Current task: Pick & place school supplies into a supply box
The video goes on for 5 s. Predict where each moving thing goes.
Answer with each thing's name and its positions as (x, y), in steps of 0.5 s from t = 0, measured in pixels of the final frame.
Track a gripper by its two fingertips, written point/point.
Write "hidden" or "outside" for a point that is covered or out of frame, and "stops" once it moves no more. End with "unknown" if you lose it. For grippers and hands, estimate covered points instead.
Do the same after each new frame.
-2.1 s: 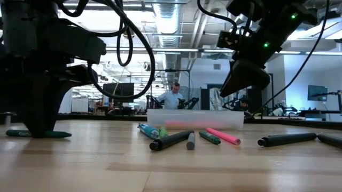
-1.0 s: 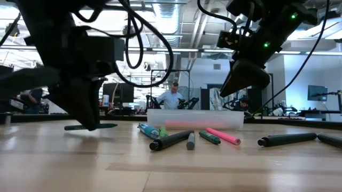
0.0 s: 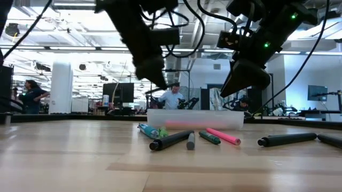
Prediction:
dark green crayon: (162, 88) (169, 102) (176, 116) hidden hidden hidden hidden hidden hidden hidden hidden
dark gray marker: (332, 140) (332, 140) (332, 140) (332, 140) (332, 140) (332, 140) (332, 140) (332, 140) (332, 140) (335, 140) (340, 140)
robot's left gripper: (165, 87)/(166, 88) (180, 91)/(180, 91) (177, 90)/(179, 91) (171, 78)/(170, 79) (145, 45)/(143, 44) (111, 40)/(107, 38) (108, 31)/(104, 29) (110, 34)/(106, 32) (110, 36)/(106, 35) stops
robot's right gripper: (222, 95)/(223, 92) (223, 96)/(223, 92) (223, 96)/(223, 92) (234, 92)/(230, 88) (250, 82)/(243, 78) (268, 61)/(254, 62) (296, 97)/(280, 97) (306, 120)/(289, 118) (297, 134)/(282, 131) (301, 136)/(290, 134) (296, 140)/(289, 139)

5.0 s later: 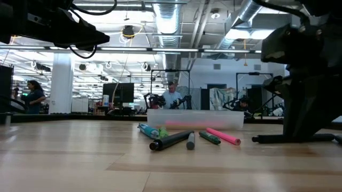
black pen: (294, 139) (284, 135) (276, 133) (278, 133) (276, 133) (272, 133) (272, 133) (272, 133) (270, 133) (269, 132) (262, 129)
dark green crayon: (281, 137) (271, 134) (259, 132) (257, 130) (253, 130) stops
robot's right gripper: (296, 140)/(289, 139) (277, 138)/(273, 136) (273, 139)/(270, 137) (272, 139)/(271, 138) (268, 137)/(267, 136) (266, 137)/(263, 135) (266, 137)/(263, 135) (265, 136)/(263, 135) (263, 135)/(262, 134) (263, 135)/(261, 134) (258, 132)/(258, 132)

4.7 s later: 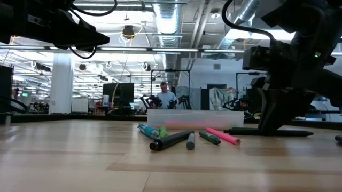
black pen: (268, 132) (258, 126) (217, 89) (199, 85) hidden hidden hidden hidden hidden hidden hidden
blue multicolor pen: (149, 131) (149, 131) (149, 131) (149, 131) (149, 131) (149, 131) (149, 131) (148, 131) (146, 131) (145, 130) (141, 129)
lime green mechanical pencil: (163, 133) (163, 133) (163, 133) (163, 133) (163, 133) (163, 133) (163, 133) (163, 133) (165, 133) (179, 134) (186, 134)
black pen: (172, 140) (172, 140) (172, 140) (172, 140) (172, 140) (172, 140) (172, 140) (172, 140) (174, 140) (192, 140) (201, 140)
gray marker: (191, 141) (191, 141) (191, 141) (191, 141) (191, 141) (191, 141) (191, 141) (191, 141) (191, 141) (206, 141) (216, 141)
dark green crayon: (209, 137) (209, 137) (209, 137) (209, 137) (209, 137) (209, 137) (209, 137) (209, 137) (209, 137) (214, 137) (216, 137)
robot's left gripper: (109, 39)/(105, 37) (109, 40)/(105, 38) (109, 40)/(105, 38) (109, 40)/(105, 38) (109, 41)/(105, 39) (98, 37)/(91, 35) (118, 61)/(111, 62) (157, 112)/(152, 115) (150, 125)/(143, 127) (140, 135)/(134, 138) (132, 141)/(127, 143)
robot's right gripper: (261, 134)/(260, 133) (253, 127)/(253, 127) (213, 86)/(213, 85) (194, 86)/(194, 85) (191, 86)/(192, 86) (189, 80)/(188, 80) (198, 69)/(195, 69) (233, 88)/(228, 86) (252, 73)/(246, 72) (253, 70)/(247, 69) (256, 73)/(250, 72)

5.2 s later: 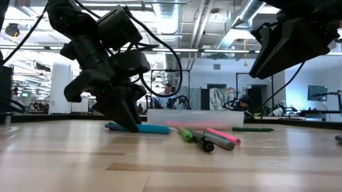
blue multicolor pen: (140, 129) (140, 128) (135, 128) (130, 127) (143, 113) (161, 96) (176, 83) (178, 90) (178, 101) (179, 111) (179, 122)
robot's left gripper: (130, 142)/(126, 144) (130, 142)/(126, 144) (123, 134)/(121, 135) (125, 131)/(123, 133) (141, 121)/(138, 123) (170, 91)/(170, 93) (177, 85)/(178, 85) (179, 90)/(180, 91) (179, 93)/(180, 94) (173, 84)/(175, 88) (155, 79)/(154, 81)
robot's right gripper: (259, 77)/(253, 76) (259, 77)/(253, 76) (259, 77)/(253, 76) (259, 77)/(253, 76) (259, 77)/(253, 76) (259, 77)/(253, 76) (257, 77)/(252, 76) (253, 80)/(248, 79) (253, 80)/(249, 79) (257, 82)/(252, 80) (268, 101)/(265, 98)

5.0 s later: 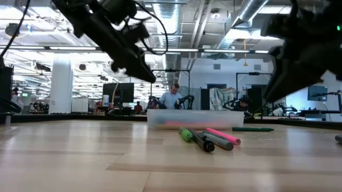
dark green crayon: (253, 130) (252, 130) (252, 130) (253, 130) (254, 130) (258, 130) (263, 132) (233, 110) (204, 89) hidden hidden
robot's left gripper: (155, 79)/(154, 81) (131, 64)/(126, 65) (120, 56)/(114, 56) (120, 57)/(114, 58) (119, 60)/(113, 60) (118, 62)/(113, 62) stops
robot's right gripper: (268, 101)/(265, 98) (258, 117)/(256, 114) (254, 131)/(252, 128) (258, 137)/(257, 136) (263, 139)/(263, 139) (269, 140)/(269, 140) (270, 137)/(270, 137) (243, 103)/(242, 103) (204, 90)/(204, 90) (202, 101)/(202, 100) (202, 100)/(201, 98)

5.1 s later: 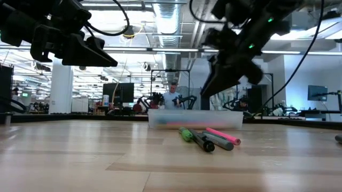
lime green mechanical pencil: (186, 134) (186, 134) (186, 134) (189, 134) (191, 134) (190, 134) (189, 133) (188, 133) (187, 133) (184, 133) (178, 132)
black pen: (201, 140) (201, 140) (201, 140) (204, 141) (206, 141) (212, 141) (219, 141) (219, 141) (219, 141) (220, 141) (240, 141)
gray marker: (216, 141) (216, 141) (216, 141) (219, 141) (222, 141) (228, 141) (235, 141) (235, 141) (235, 141) (235, 141) (240, 140)
dark green crayon: (216, 137) (216, 137) (216, 137) (219, 137) (222, 138) (226, 137) (229, 137) (229, 137) (229, 137) (229, 137) hidden
pink pen: (223, 136) (223, 136) (223, 136) (223, 136) (224, 136) (227, 136) (229, 135) (229, 135) (229, 135) (229, 135) (232, 135)
robot's left gripper: (118, 64)/(112, 64) (119, 63)/(110, 63) (160, 79)/(151, 83) (190, 115)/(179, 119) (196, 132)/(185, 137) (188, 139)/(176, 143) (178, 147)/(166, 149) (174, 149)/(163, 151) (172, 148)/(162, 150) (167, 146)/(157, 151) (159, 148)/(153, 150)
robot's right gripper: (203, 96)/(201, 95) (219, 83)/(215, 82) (249, 72)/(241, 72) (266, 76)/(258, 76) (268, 77)/(260, 77) (270, 79)/(262, 79) (271, 81)/(263, 81) (272, 83)/(264, 82) stops

